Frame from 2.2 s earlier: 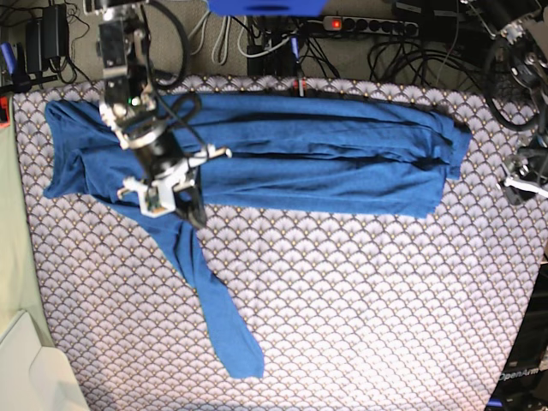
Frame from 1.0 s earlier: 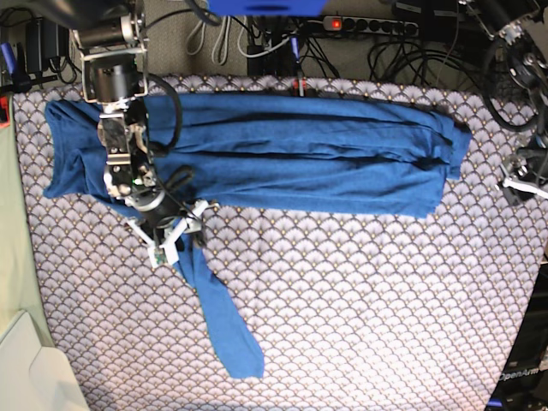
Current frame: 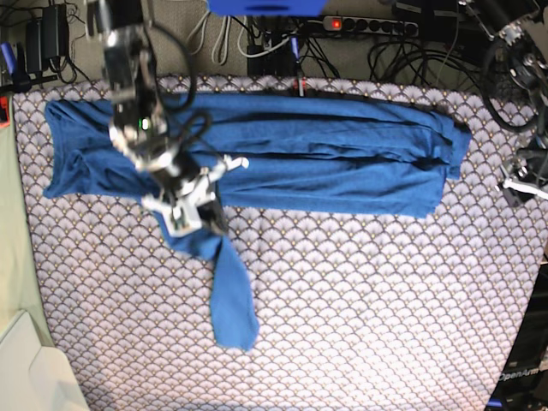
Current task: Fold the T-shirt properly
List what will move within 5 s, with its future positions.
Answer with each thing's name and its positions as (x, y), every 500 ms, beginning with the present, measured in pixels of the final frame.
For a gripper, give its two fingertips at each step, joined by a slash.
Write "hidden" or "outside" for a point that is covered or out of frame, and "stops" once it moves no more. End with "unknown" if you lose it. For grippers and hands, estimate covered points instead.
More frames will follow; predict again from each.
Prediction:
robot's left gripper: (524, 195)/(508, 203) (524, 195)/(508, 203) (526, 194)/(510, 202) (526, 194)/(510, 202) (526, 194)/(510, 202) (516, 203)/(494, 211) (349, 293)/(315, 287) (267, 264)/(236, 247) (237, 265)/(206, 251) (246, 259)/(215, 244) (241, 257)/(226, 250)
robot's right gripper: (224, 231)/(223, 232) (270, 158)/(269, 158) (283, 152)/(283, 152) (308, 127)/(307, 127) (310, 124)/(302, 130) (283, 133)/(269, 144) (186, 186)/(155, 198) (159, 190)/(128, 198) stops

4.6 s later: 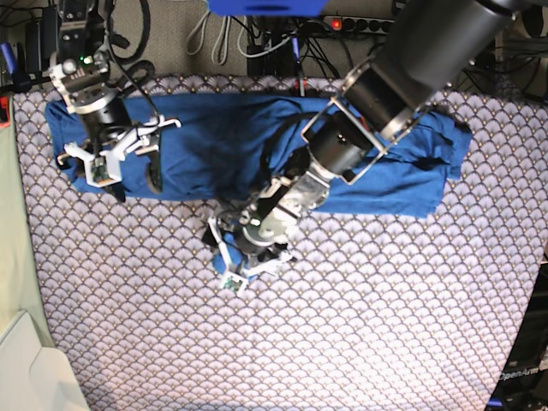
robot's left gripper: (248, 261)/(218, 246) (235, 255)/(233, 254) (223, 249)/(221, 249) (304, 263)/(302, 263) (378, 224)/(376, 224) (430, 200)/(428, 200) (431, 177)/(429, 178) (432, 154)/(431, 154) (441, 161)/(439, 162) (430, 174)/(428, 175) (448, 164)/(402, 178)
robot's right gripper: (161, 190)/(129, 198) (161, 190)/(129, 198) (159, 192)/(128, 200) (147, 206)/(115, 213) (148, 212)/(116, 219) (148, 215)/(116, 222) (159, 213)/(128, 221) stops

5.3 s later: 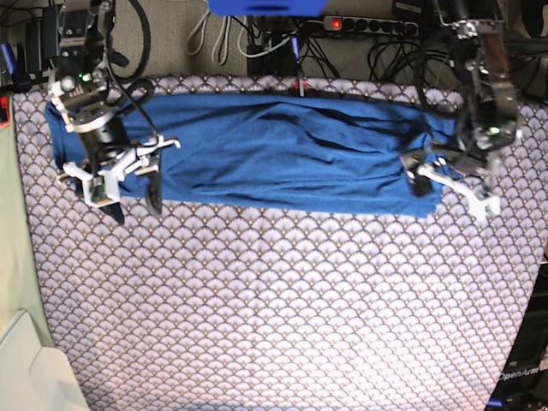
robot's left gripper: (459, 173)/(412, 189) (469, 155)/(422, 161) (468, 158)/(422, 162) (462, 161)/(416, 166) (448, 165)/(401, 167) (444, 172)/(399, 169) (442, 173)/(397, 167) (443, 173)/(397, 167) (436, 170)/(422, 169) (428, 171)/(424, 171) (428, 170)/(424, 170)

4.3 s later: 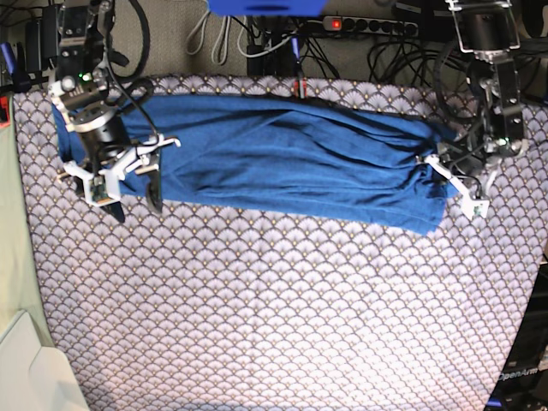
blue long-sleeved T-shirt: (256, 158) (251, 157) (246, 156) (241, 155) (218, 154) (210, 154) (206, 153) stops
robot's left gripper: (428, 170)/(423, 170) (412, 161)/(408, 161) (428, 176)/(425, 177) (372, 186)/(368, 186) (290, 171)/(286, 170) (247, 161)/(243, 159) (241, 164)/(238, 161) (230, 156)/(228, 154) (238, 155)/(230, 147) (238, 156)/(229, 148) (249, 190)/(202, 150)
robot's right gripper: (160, 210)/(128, 218) (161, 211)/(129, 219) (161, 210)/(129, 219) (158, 211)/(126, 219) (131, 224)/(99, 230) stops

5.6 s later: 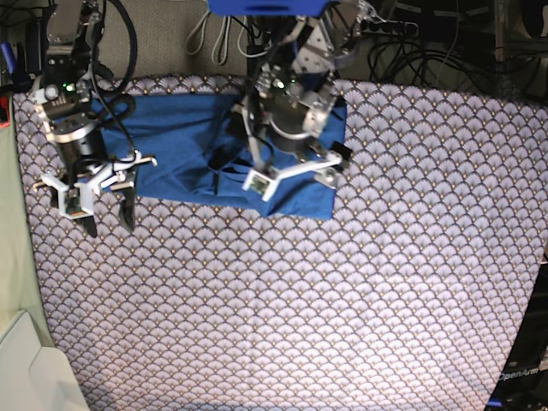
robot's left gripper: (306, 175)/(254, 145) (305, 182)/(250, 153) (335, 198)/(280, 191) (310, 193)/(257, 180) (272, 213)/(218, 186) (348, 215)/(290, 203) (499, 220)/(454, 250) outside/(536, 204) stops
robot's right gripper: (133, 227)/(100, 233) (132, 227)/(100, 233) (133, 226)/(101, 232) (132, 226)/(100, 231) (132, 225)/(100, 230) (121, 226)/(89, 230) (87, 196)/(58, 197) (66, 171)/(38, 170) (79, 150)/(54, 147) (72, 150)/(44, 148) (82, 147)/(55, 143)

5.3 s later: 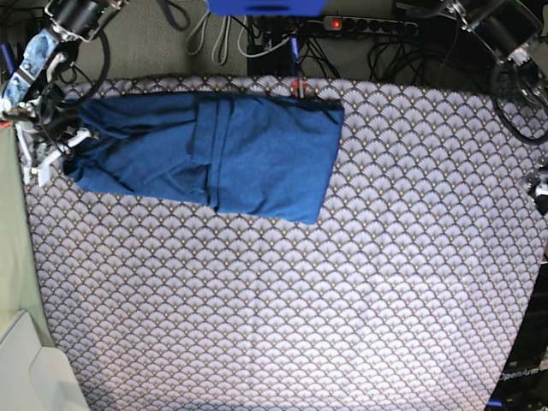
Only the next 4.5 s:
blue long-sleeved T-shirt: (206, 152) (213, 152) (221, 153) (231, 155) (241, 156) (247, 156) (253, 157) (261, 158) (265, 158) (268, 158)
robot's left gripper: outside/(536, 205) outside/(537, 204) outside/(539, 203) outside/(545, 207) outside/(546, 207) outside outside outside outside outside
robot's right gripper: (80, 149)/(76, 148) (82, 171)/(80, 171) (146, 170)/(144, 171) (194, 179)/(191, 180) (203, 196)/(201, 195) (244, 185)/(242, 185) (285, 197)/(283, 197) (322, 195)/(320, 195) (328, 220)/(326, 220) (344, 184)/(342, 184)

